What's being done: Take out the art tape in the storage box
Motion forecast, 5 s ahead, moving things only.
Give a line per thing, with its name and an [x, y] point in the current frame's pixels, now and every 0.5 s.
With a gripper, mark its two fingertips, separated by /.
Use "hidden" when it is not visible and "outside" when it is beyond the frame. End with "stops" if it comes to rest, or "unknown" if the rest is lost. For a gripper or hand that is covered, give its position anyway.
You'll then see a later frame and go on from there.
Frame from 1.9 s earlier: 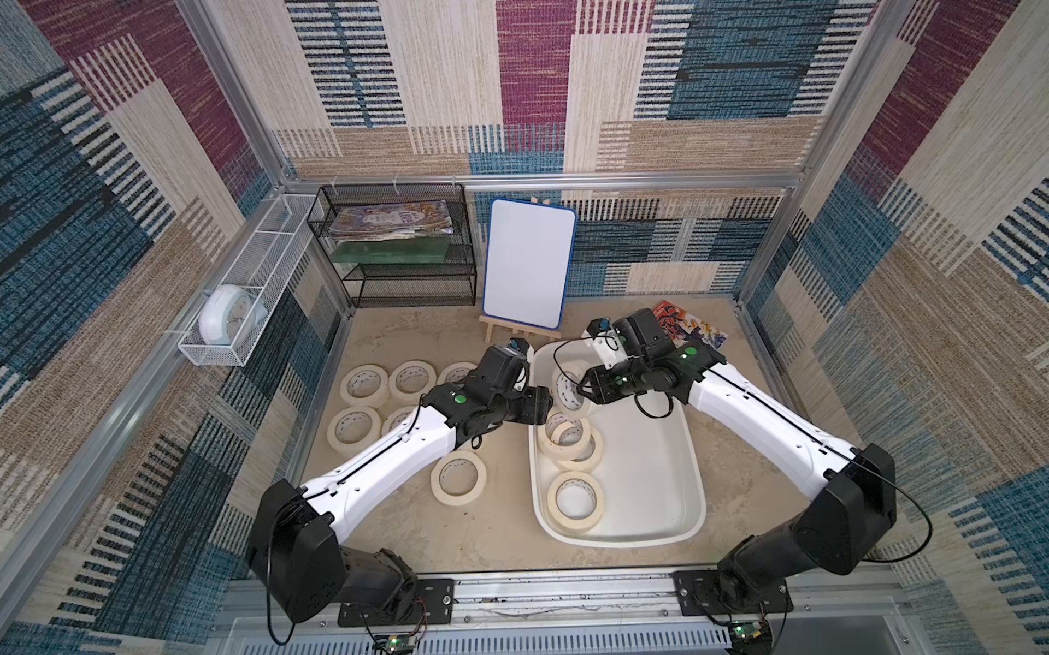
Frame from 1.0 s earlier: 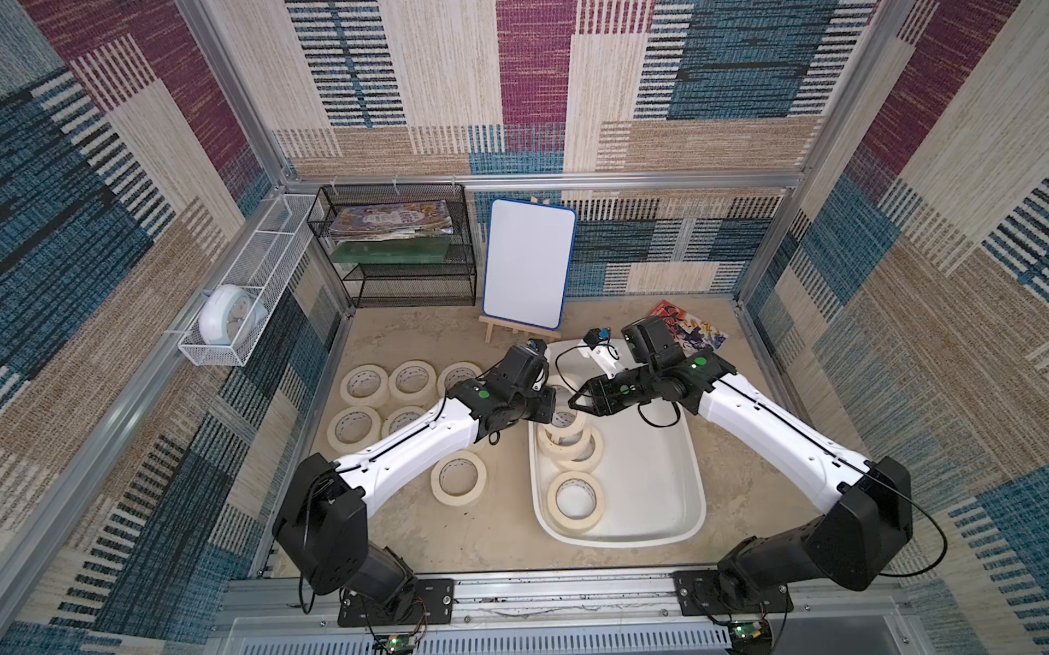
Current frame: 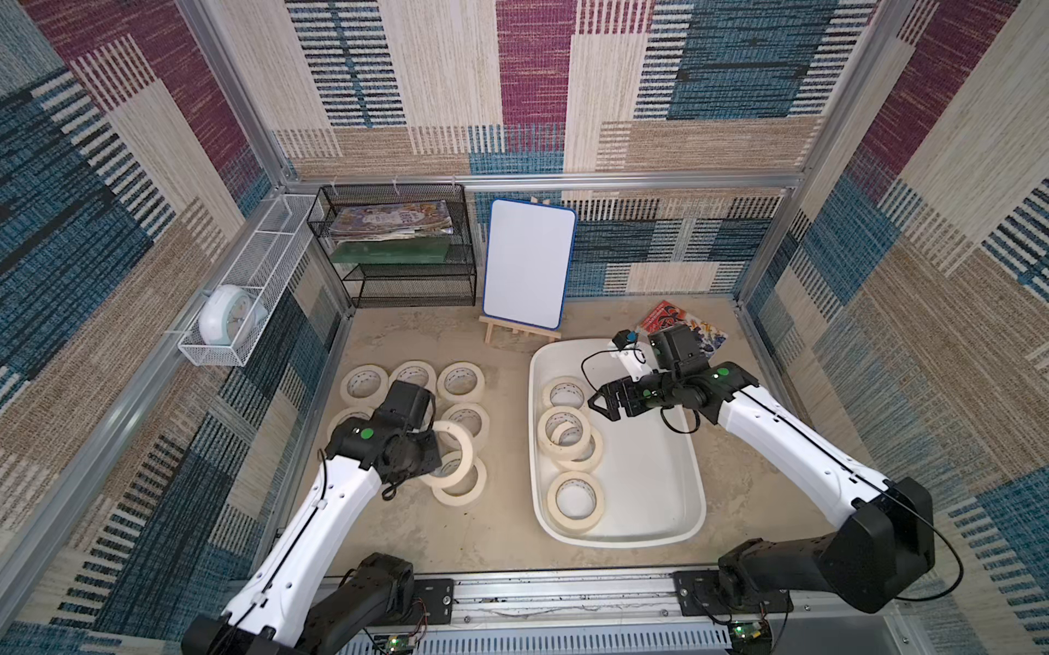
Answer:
masking tape roll: [446, 454] [403, 473] [398, 486] [390, 478] stops
masking tape roll: [564, 432] [564, 432] [564, 432] [564, 432] [564, 432] [564, 432] [564, 432] [569, 422] [571, 409] stops
robot's left gripper: [418, 464]/[429, 460] [384, 515]/[393, 506] [378, 516]/[389, 509] [359, 490]/[370, 486] [350, 497]/[388, 489] [350, 449]/[399, 435] [426, 413]/[473, 415] [486, 391]/[531, 400] [525, 399]/[567, 409] [548, 398]/[560, 400] [545, 399]/[555, 401]
robot's right gripper: [589, 403]/[621, 391] [590, 405]/[621, 392] [593, 400]/[623, 386] [596, 399]/[625, 382] [596, 398]/[625, 382] [596, 400]/[628, 392] [567, 416]/[590, 412] [580, 418]/[584, 417] [591, 396]/[599, 395] [588, 401]/[596, 399] [571, 397]/[608, 391]

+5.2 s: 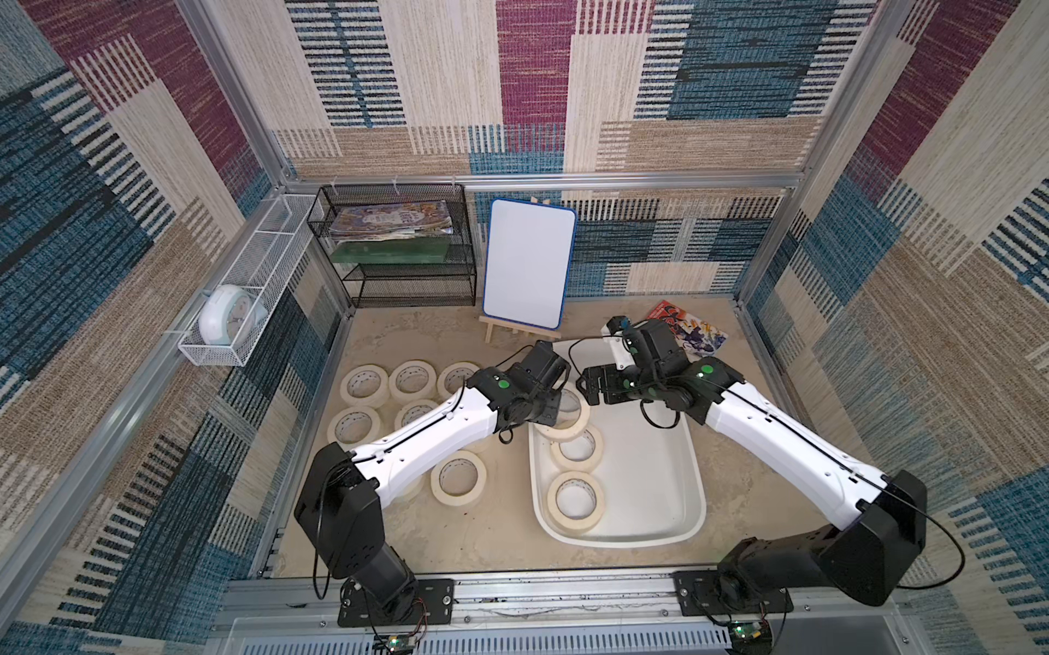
masking tape roll: [562, 413] [505, 393] [474, 396] [507, 376] [508, 386] stops
masking tape roll: [566, 398] [566, 398] [588, 393] [600, 391] [600, 391] [600, 392] [597, 392] [584, 395] [571, 399] [548, 401] [515, 415]
masking tape roll: [575, 445] [575, 445] [595, 439] [603, 437] stops
white storage box: [616, 444] [616, 444] [633, 440] stops
robot's left gripper: [537, 402]/[546, 404] [480, 391]/[490, 391] [451, 398]/[460, 397] [489, 376]/[497, 375] [484, 388]/[498, 387] [472, 374]/[501, 371] [517, 378]/[548, 379] [541, 386]/[571, 389] [551, 392]/[559, 393] [538, 396]/[547, 397] [481, 418]/[490, 419]
robot's right gripper: [579, 383]/[619, 377] [619, 387]/[658, 389] [653, 383]/[689, 391] [649, 375]/[684, 380] [616, 388]/[647, 390] [612, 395]/[630, 396] [617, 387]/[624, 387] [598, 388]/[606, 387] [585, 389]/[600, 386] [591, 371]/[628, 366] [615, 381]/[653, 379]

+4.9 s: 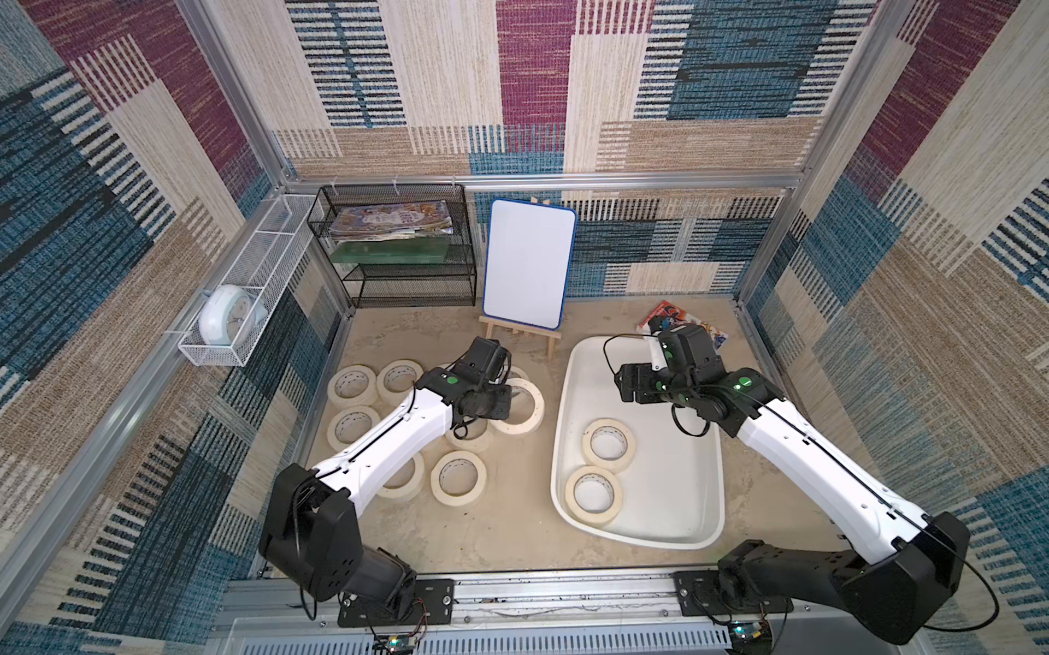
masking tape roll: [516, 406] [510, 439] [546, 441] [523, 430] stops
masking tape roll: [608, 444] [608, 444] [626, 447] [628, 449] [629, 446] [634, 425] [587, 408] [568, 416] [558, 419] [539, 433] [523, 460]
white storage box: [638, 442] [638, 442] [659, 447] stops
robot's left gripper: [492, 402]/[502, 403] [488, 435]/[497, 436] [530, 434]/[539, 436] [502, 426]/[511, 428] [498, 421]/[513, 423] [497, 403]/[519, 406] [516, 407]/[543, 412] [522, 411]/[551, 416] [536, 411]/[542, 412] [517, 422]/[525, 424] [485, 482]/[494, 483]
robot's right gripper: [616, 378]/[655, 375] [613, 388]/[651, 386] [617, 393]/[654, 392] [631, 419]/[667, 420] [638, 445]/[671, 448] [649, 439]/[656, 440] [603, 403]/[611, 402] [575, 414]/[583, 412] [574, 413]/[584, 410] [580, 399]/[612, 392] [622, 455]/[653, 450]

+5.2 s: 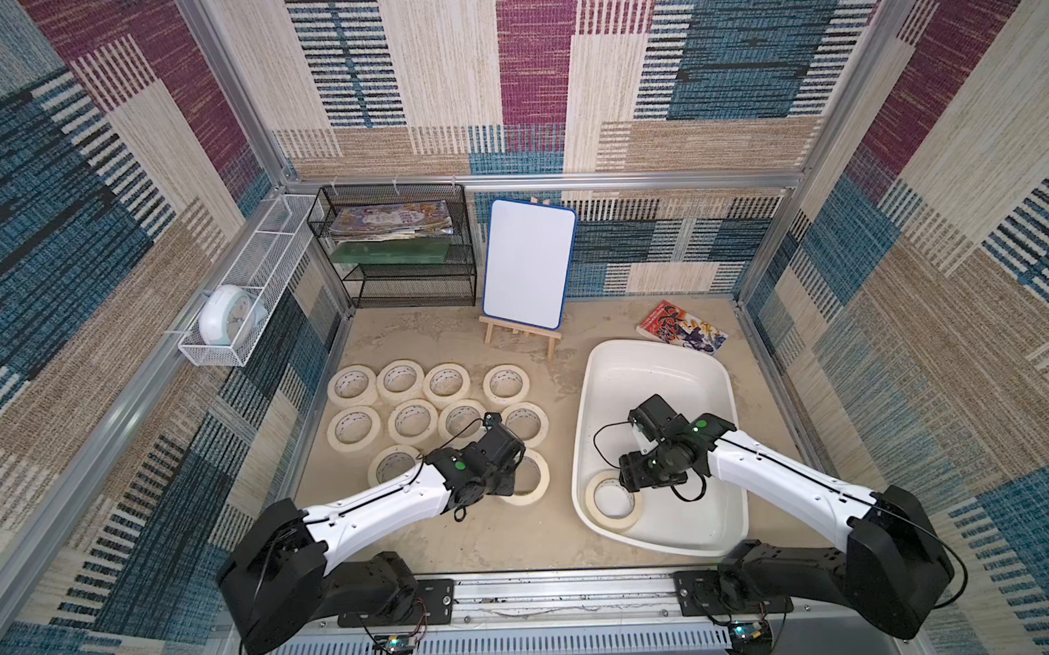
masking tape roll: [613, 499] [613, 499] [613, 498] [613, 498] [613, 490] [602, 448] [557, 428] [519, 440] [513, 439] [496, 435] [449, 425]
masking tape roll: hidden hidden hidden [445, 509] [451, 535] [458, 549] stops
robot's left gripper: [493, 476]/[502, 477] [485, 473]/[502, 473] [476, 460]/[499, 461] [460, 464]/[484, 464] [465, 461]/[490, 461] [466, 465]/[492, 466] [481, 442]/[509, 442] [486, 440]/[510, 442] [485, 436]/[495, 436] [468, 435]/[478, 434] [423, 424]/[433, 421]
robot's right gripper: [622, 482]/[652, 477] [624, 497]/[645, 494] [631, 471]/[632, 471] [629, 473]/[643, 470] [633, 492]/[638, 491] [625, 444]/[633, 442] [557, 425]/[564, 421] [531, 434]/[538, 430] [529, 433]/[537, 429] [531, 434]/[556, 418] [490, 529]/[517, 490]

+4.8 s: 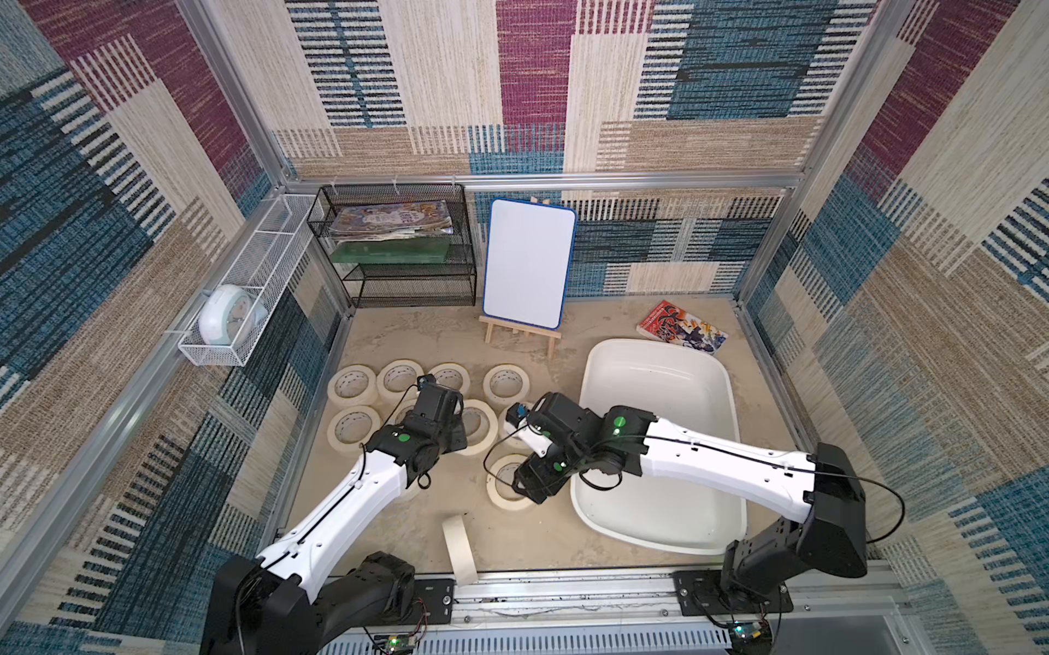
masking tape roll: [470, 427] [416, 421] [410, 426] [408, 432] [425, 438] [457, 461] [464, 489] stops
masking tape roll: [459, 550] [459, 550] [459, 550] [502, 458] [521, 406] [520, 402] [548, 379] [562, 373] [547, 393] [560, 393] [561, 393]
robot's left gripper: [443, 431]/[453, 429] [386, 431]/[396, 427] [380, 439]/[390, 433] [382, 448]/[392, 442] [386, 449]/[396, 443] [441, 467]/[451, 464] [436, 492]/[451, 487] [432, 484]/[456, 476] [431, 483]/[456, 475] [430, 482]/[456, 474] [407, 464]/[451, 451]
robot's right gripper: [514, 488]/[540, 461] [461, 560]/[488, 516] [445, 560]/[465, 530] [499, 458]/[510, 448] [517, 395]/[526, 391] [520, 399]/[526, 397] [564, 361]/[574, 359] [562, 370]/[572, 368] [549, 388]/[558, 388] [554, 371]/[577, 366] [639, 359]/[680, 357]

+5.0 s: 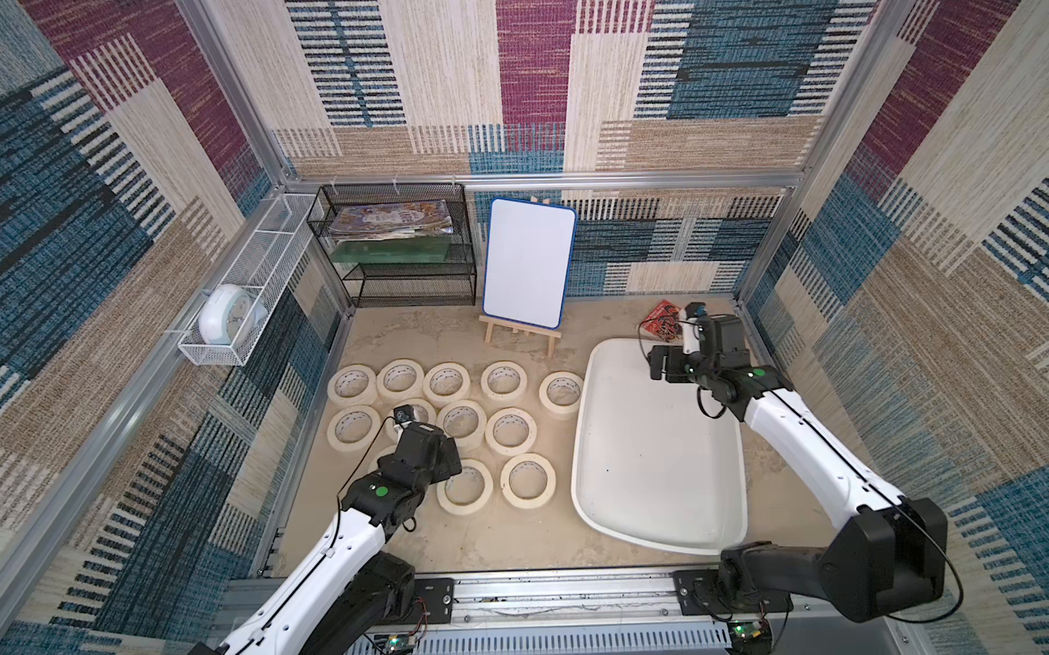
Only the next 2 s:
robot's left gripper: [405, 460]/[450, 447] [377, 444]/[422, 434] [384, 428]/[428, 421] [398, 402]/[441, 401] [403, 393]/[444, 394]
robot's right gripper: [650, 356]/[692, 357] [726, 373]/[770, 390] [700, 377]/[741, 384] [683, 382]/[724, 380] [682, 381]/[723, 380]

